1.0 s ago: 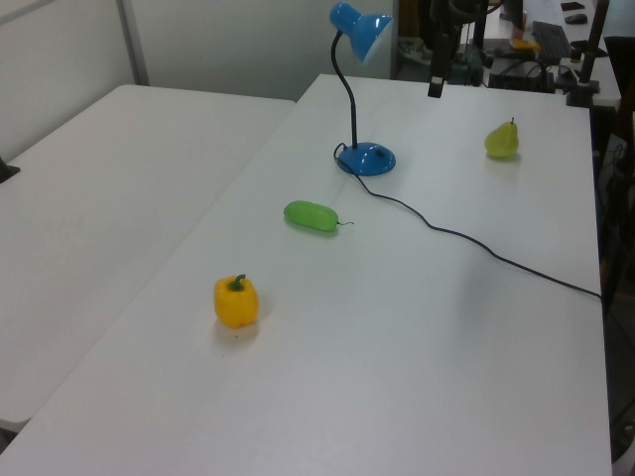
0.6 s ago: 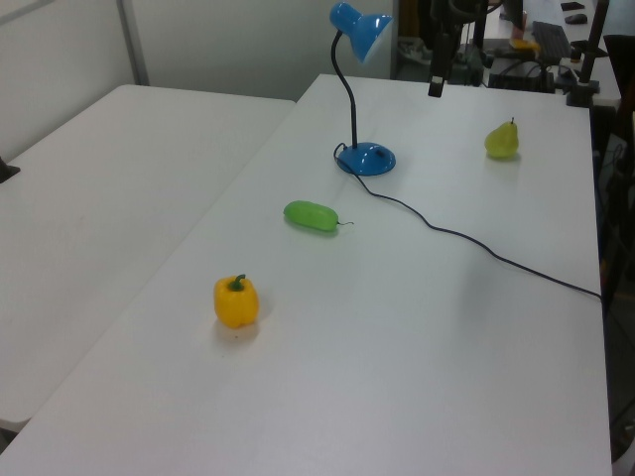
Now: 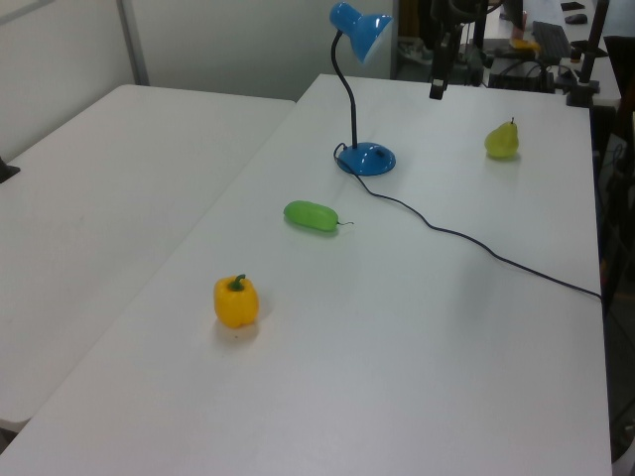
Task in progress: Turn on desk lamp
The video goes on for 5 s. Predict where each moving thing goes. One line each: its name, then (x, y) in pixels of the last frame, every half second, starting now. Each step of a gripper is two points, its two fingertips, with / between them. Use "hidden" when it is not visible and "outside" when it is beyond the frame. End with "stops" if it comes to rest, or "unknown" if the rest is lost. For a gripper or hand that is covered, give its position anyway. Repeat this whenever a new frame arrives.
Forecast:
gripper: (440, 88)/(435, 98) (437, 94)/(437, 95) (438, 98)/(438, 98) (443, 111)/(443, 112) (431, 125)/(431, 125) (410, 132)/(410, 133) (395, 134)/(395, 134) (388, 135)/(387, 135) (386, 142)/(385, 142) (385, 146)/(384, 146) (381, 145)/(380, 145)

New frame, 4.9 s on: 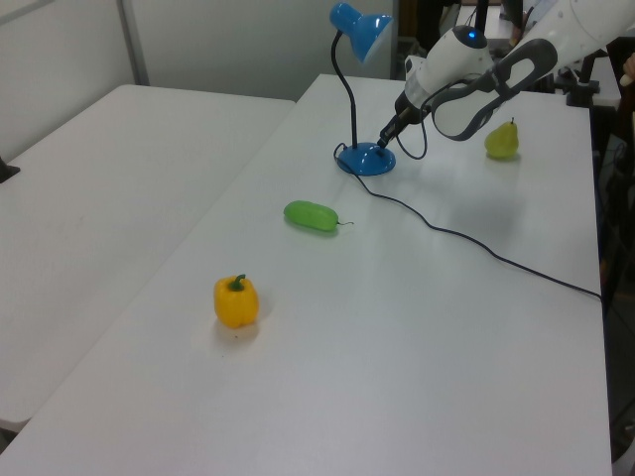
gripper: (381, 145)/(381, 145) (379, 146)/(379, 146) (379, 147)/(379, 147) (379, 147)/(379, 147) (379, 147)/(379, 148) (378, 148)/(378, 148) (379, 150)/(379, 150) (392, 152)/(391, 153) (426, 150)/(417, 160) (462, 99)/(445, 115) (454, 84)/(434, 98)

